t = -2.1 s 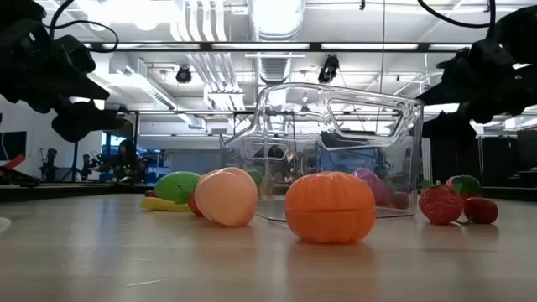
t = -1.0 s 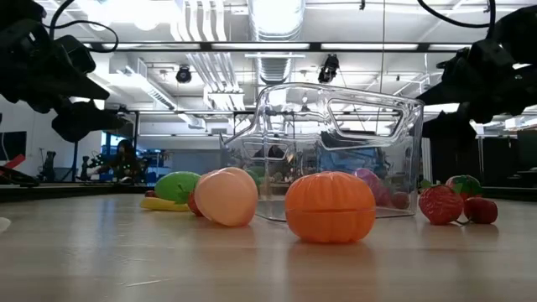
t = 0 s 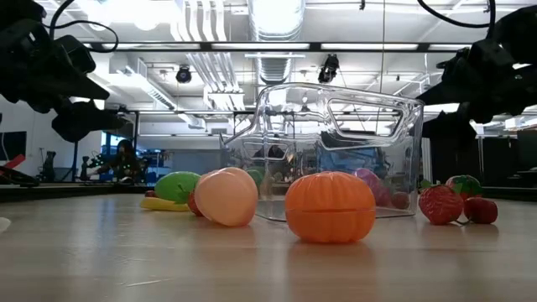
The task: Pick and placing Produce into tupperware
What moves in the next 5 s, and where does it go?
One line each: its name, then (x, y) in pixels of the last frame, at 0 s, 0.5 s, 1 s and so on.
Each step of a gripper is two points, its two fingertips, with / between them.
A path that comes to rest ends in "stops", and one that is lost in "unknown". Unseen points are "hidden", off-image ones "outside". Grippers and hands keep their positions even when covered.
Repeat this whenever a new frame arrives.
robot's right gripper: (413, 107)/(408, 134) (413, 107)/(408, 134) (413, 107)/(408, 134) (413, 107)/(408, 134) (402, 72)/(400, 111) outside/(405, 15) (375, 81)/(395, 95) (439, 136)/(470, 129) (431, 137)/(463, 133) (443, 154)/(474, 150) (446, 179)/(482, 176)

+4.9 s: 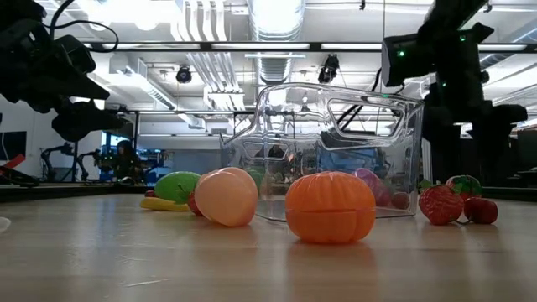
red toy fruit with green leaf: (463, 191) (463, 191) (463, 191) (463, 191) (463, 191) (452, 190) (397, 186) (342, 182) (295, 180) (279, 185) (270, 189)
robot's left gripper: (117, 133)/(105, 111) (117, 133)/(105, 111) (117, 133)/(105, 111) (117, 133)/(105, 111) (117, 133)/(105, 111) (117, 133)/(105, 111) (117, 133)/(105, 111) (117, 133)/(105, 111) (117, 133)/(105, 111) (118, 132)/(106, 110) (146, 46)/(134, 8)
robot's right gripper: (450, 176)/(486, 173) (445, 196)/(483, 195) (451, 202)/(490, 199) (441, 200)/(476, 200) (450, 201)/(476, 201) (452, 201)/(474, 200) (375, 116)/(389, 128) (324, 82)/(331, 105) (287, 100)/(305, 126) (262, 57)/(286, 84) (262, 53)/(285, 79)

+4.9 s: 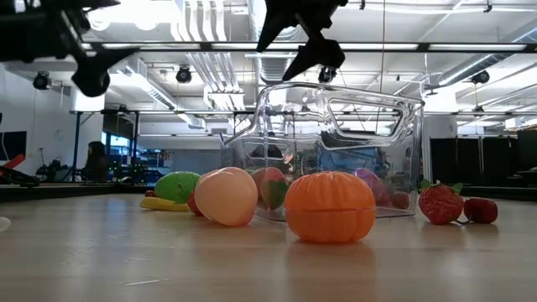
robot's left gripper: (144, 52)/(131, 13) (144, 41)/(138, 5) (133, 58)/(138, 29) (142, 56)/(161, 48) (152, 131)/(170, 128) (173, 164)/(193, 153) (173, 177)/(193, 168) (172, 188)/(194, 179) (173, 191)/(192, 185) (194, 168)/(207, 160) (240, 82)/(242, 64)
robot's right gripper: (261, 53)/(285, 79) (263, 59)/(284, 82) (265, 65)/(286, 85) (273, 77)/(293, 92) (276, 80)/(296, 94) (294, 90)/(315, 100) (314, 84)/(336, 88) (316, 87)/(338, 90) (316, 88)/(338, 91) (320, 90)/(342, 91) (333, 54)/(356, 57)

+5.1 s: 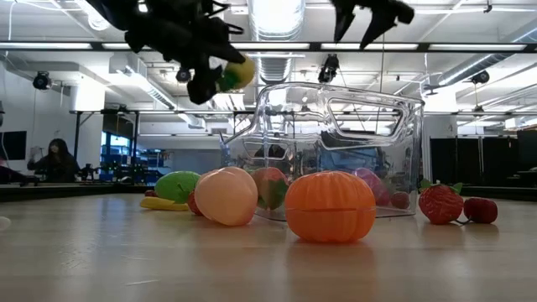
yellow toy lemon: (237, 72) (256, 109) (276, 147) (295, 184) stops
small red toy berry: hidden hidden hidden hidden hidden hidden hidden hidden hidden (362, 110) (317, 117)
robot's left gripper: (245, 88)/(246, 69) (268, 124)/(275, 106) (272, 128)/(290, 89) (241, 98)/(263, 72) (234, 98)/(256, 73) (218, 112)/(240, 94) stops
robot's right gripper: (337, 43)/(361, 47) (361, 24)/(387, 36) (383, 38)/(410, 43) (373, 51)/(394, 58) (378, 128)/(400, 131) (375, 172)/(403, 173) (377, 194)/(401, 192) (382, 195)/(397, 194) (383, 194)/(394, 193) (365, 132)/(376, 138) (316, 82)/(323, 96)

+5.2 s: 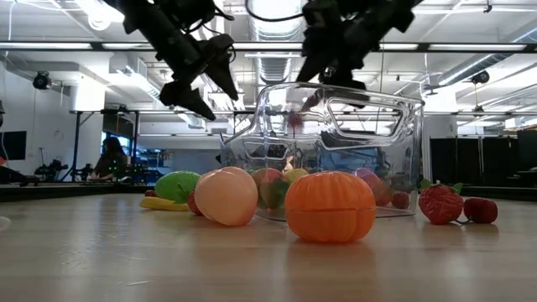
yellow toy lemon: (295, 184) (300, 184) (300, 184) (300, 184) (300, 184) (300, 184) (300, 184) (300, 184) (300, 184) (307, 184) (341, 183)
green toy watermelon: (251, 183) (251, 183) (251, 183) (251, 183) (251, 183) (251, 183) (251, 183) (261, 157) (278, 125) (285, 143) (295, 167)
robot's left gripper: (213, 119)/(234, 103) (215, 121)/(235, 101) (215, 148)/(237, 134) (235, 167)/(257, 153) (232, 182)/(256, 170) (232, 187)/(255, 176) (230, 188)/(252, 179) (246, 177)/(264, 166) (285, 80)/(291, 65) (272, 128)/(294, 107) (268, 116)/(291, 94)
robot's right gripper: (296, 87)/(306, 106) (287, 57)/(304, 77) (326, 47)/(347, 61) (335, 53)/(359, 65) (335, 53)/(359, 64) (337, 57)/(360, 67) (340, 66)/(364, 75) (340, 63)/(364, 73) (351, 46)/(372, 57) (367, 48)/(386, 58) (408, 71)/(424, 79)

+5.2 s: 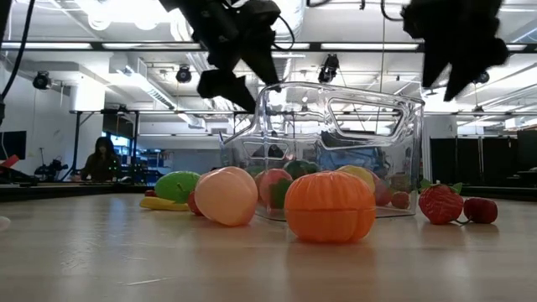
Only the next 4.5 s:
robot's left gripper: (255, 114)/(273, 96) (235, 120)/(247, 107) (220, 128)/(226, 122) (209, 132)/(211, 128) (209, 132)/(211, 129) (209, 132)/(211, 129) (210, 132)/(211, 129) (194, 106)/(197, 103) (149, 102)/(161, 97) (135, 128)/(135, 126)
robot's right gripper: (430, 90)/(450, 104) outside outside outside outside outside outside (421, 41)/(438, 51) (333, 76)/(355, 91) (311, 37)/(338, 57)

